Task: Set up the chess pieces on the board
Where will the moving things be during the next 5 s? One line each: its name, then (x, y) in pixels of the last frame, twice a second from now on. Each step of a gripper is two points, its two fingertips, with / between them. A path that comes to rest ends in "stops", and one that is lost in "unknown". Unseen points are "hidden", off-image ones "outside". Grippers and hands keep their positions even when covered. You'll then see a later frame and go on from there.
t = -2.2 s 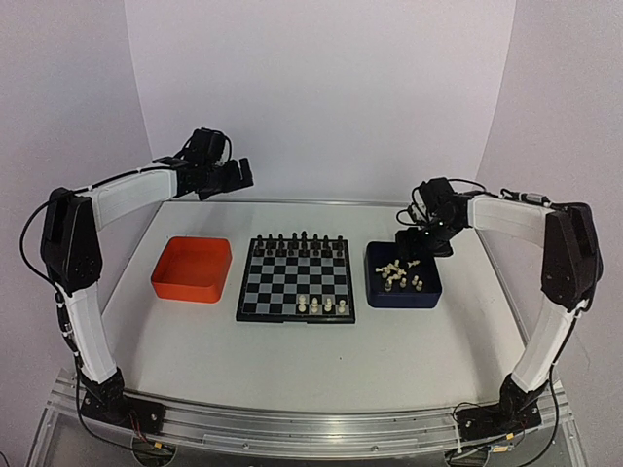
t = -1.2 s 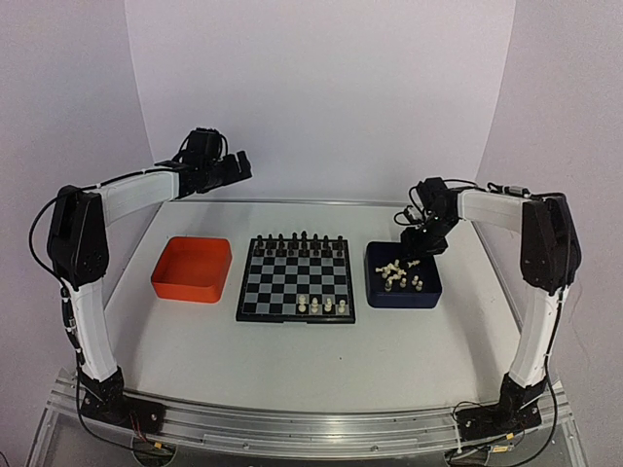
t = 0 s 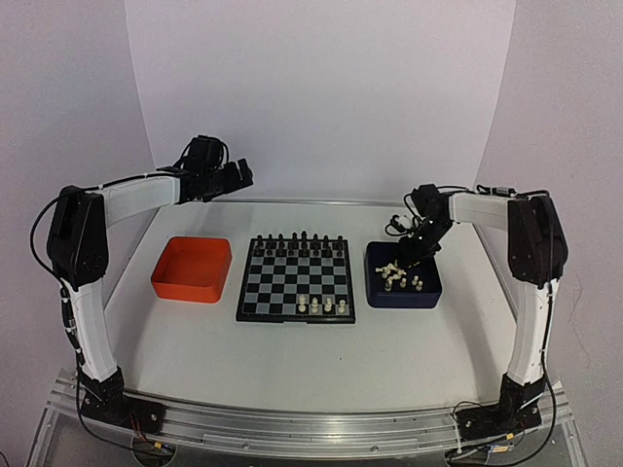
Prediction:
tall white chess piece: (395, 269) (395, 269) (395, 269) (395, 269) (396, 268) (398, 262) (395, 246) (384, 241) (363, 249) (359, 251) (358, 251)
robot's left gripper: (219, 187)/(250, 175) (220, 188)/(250, 176) (220, 188)/(250, 175) (220, 188)/(250, 175) (221, 189)/(252, 177) (223, 191)/(253, 178) (230, 190)/(258, 178) (305, 207)/(328, 203) (340, 238)/(355, 234) (350, 248)/(354, 246) (350, 248)/(353, 248)
robot's right gripper: (400, 265)/(410, 261) (399, 270)/(408, 266) (398, 271)/(406, 268) (399, 271)/(403, 270) (399, 271)/(402, 270) (400, 265)/(403, 263) (401, 255)/(403, 254) (387, 245)/(388, 244) (363, 255)/(364, 253) (358, 253)/(358, 251) (356, 255)/(357, 251)

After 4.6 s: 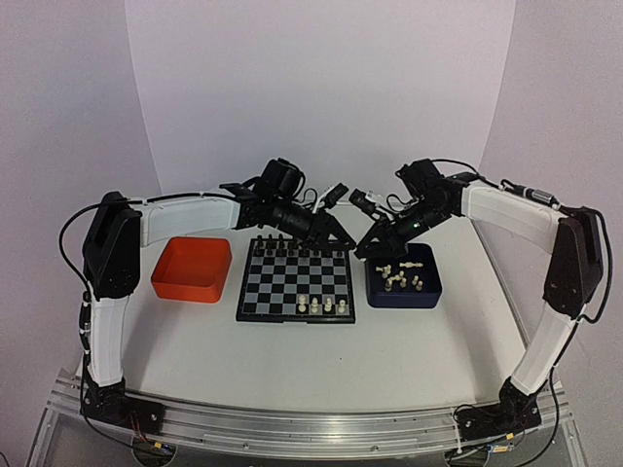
tall white chess piece: (359, 251) (357, 249) (337, 222) (319, 196) (316, 188) (318, 189) (317, 190) (312, 186) (314, 210) (299, 254) (291, 288)
robot's left gripper: (350, 248)/(354, 247) (347, 250)/(350, 250) (317, 216)/(320, 217) (304, 194)/(307, 196) (302, 187)/(305, 189) (307, 191)/(309, 193) (307, 190)/(309, 192) (303, 187)/(316, 194) (254, 195)/(284, 193) (197, 224)/(228, 208) (197, 232)/(229, 217)
robot's right gripper: (357, 254)/(357, 252) (354, 254)/(358, 244) (342, 212)/(357, 212) (325, 175)/(326, 190) (319, 176)/(317, 190) (319, 181)/(317, 192) (318, 185)/(317, 192) (320, 184)/(320, 186) (322, 213)/(322, 214) (305, 248)/(307, 247) (290, 292)/(291, 289)

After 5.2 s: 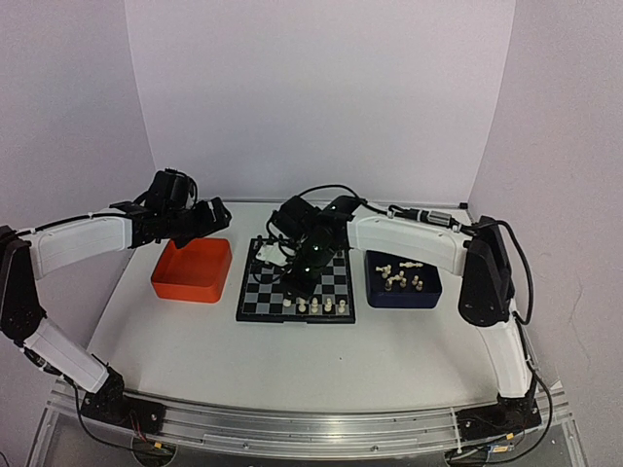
robot's left gripper: (197, 232)/(229, 217) (193, 231)/(226, 217) (188, 232)/(221, 218) (188, 232)/(222, 218) (188, 232)/(222, 218) (188, 232)/(222, 218) (188, 232)/(222, 218) (189, 228)/(222, 214) (194, 216)/(227, 202) (221, 203)/(252, 191) (233, 181)/(263, 169)
robot's right gripper: (288, 295)/(290, 292) (288, 298)/(289, 295) (289, 301)/(290, 299) (289, 303)/(290, 301) (289, 303)/(290, 300) (288, 306)/(291, 296) (282, 316)/(292, 291) (277, 307)/(290, 277) (306, 244)/(326, 221) (379, 223)/(402, 213) (397, 236)/(421, 226)

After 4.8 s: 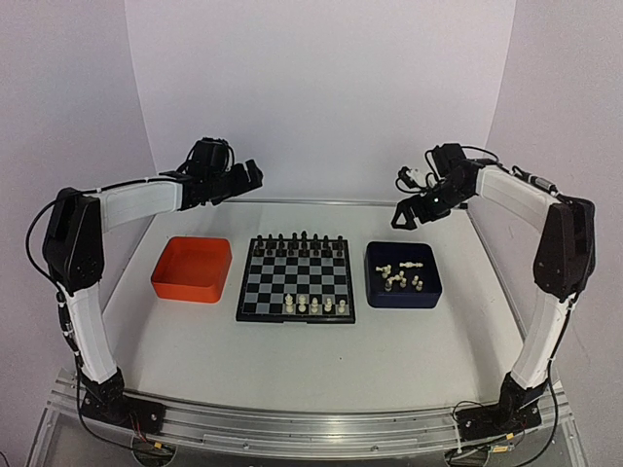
robot's right gripper: (394, 225)/(418, 216) (397, 239)/(420, 227) (398, 251)/(418, 239) (399, 252)/(420, 240) (399, 253)/(419, 240) (399, 256)/(419, 242) (401, 257)/(420, 244) (402, 261)/(422, 247) (403, 268)/(421, 255) (402, 263)/(419, 252) (399, 261)/(415, 250)

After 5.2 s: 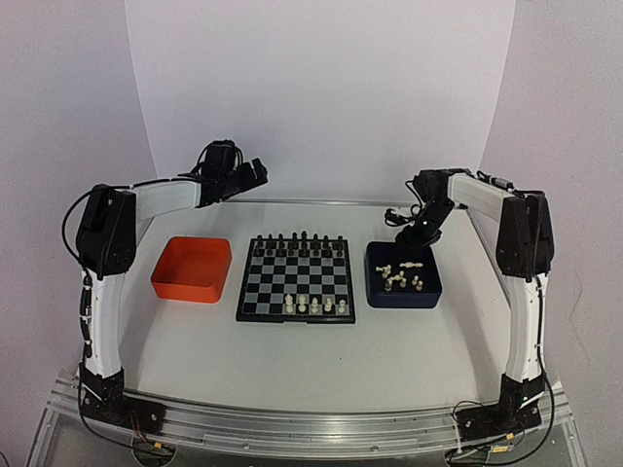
robot's left gripper: (235, 184)/(264, 172) (233, 186)/(261, 173) (232, 186)/(261, 174) (231, 177)/(259, 165) (223, 189)/(251, 174) (218, 185)/(246, 171) (217, 189)/(245, 176) (218, 189)/(246, 176) (218, 194)/(246, 181) stops
robot's right gripper: (399, 261)/(414, 251) (401, 277)/(417, 267) (396, 265)/(407, 255) (392, 269)/(401, 258) (392, 271)/(400, 258) (392, 273)/(400, 260) (401, 276)/(413, 264) (403, 287)/(416, 277) (401, 292)/(413, 283) (401, 300)/(411, 292) (403, 296)/(411, 290)

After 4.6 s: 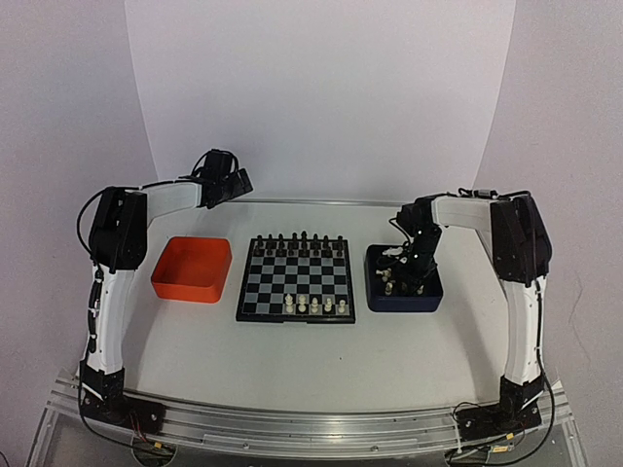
small white pawn: hidden (395, 280) (395, 280) (395, 280) (395, 280) (396, 279) (397, 278) (400, 276) (405, 268) (410, 258) (408, 263)
robot's left gripper: (216, 195)/(244, 183) (215, 195)/(243, 182) (213, 197)/(241, 184) (212, 197)/(240, 184) (211, 197)/(239, 184) (210, 198)/(238, 184) (209, 199)/(237, 186) (209, 199)/(237, 185) (213, 200)/(240, 186) (233, 189)/(263, 180) (233, 178)/(264, 169)
robot's right gripper: (402, 299)/(411, 292) (403, 296)/(411, 290) (395, 281)/(404, 275) (397, 273)/(407, 268) (395, 272)/(405, 267) (396, 273)/(403, 269) (402, 271)/(403, 271) (405, 269)/(405, 269) (409, 266)/(410, 266) (411, 253)/(412, 252) (409, 257)/(410, 257)

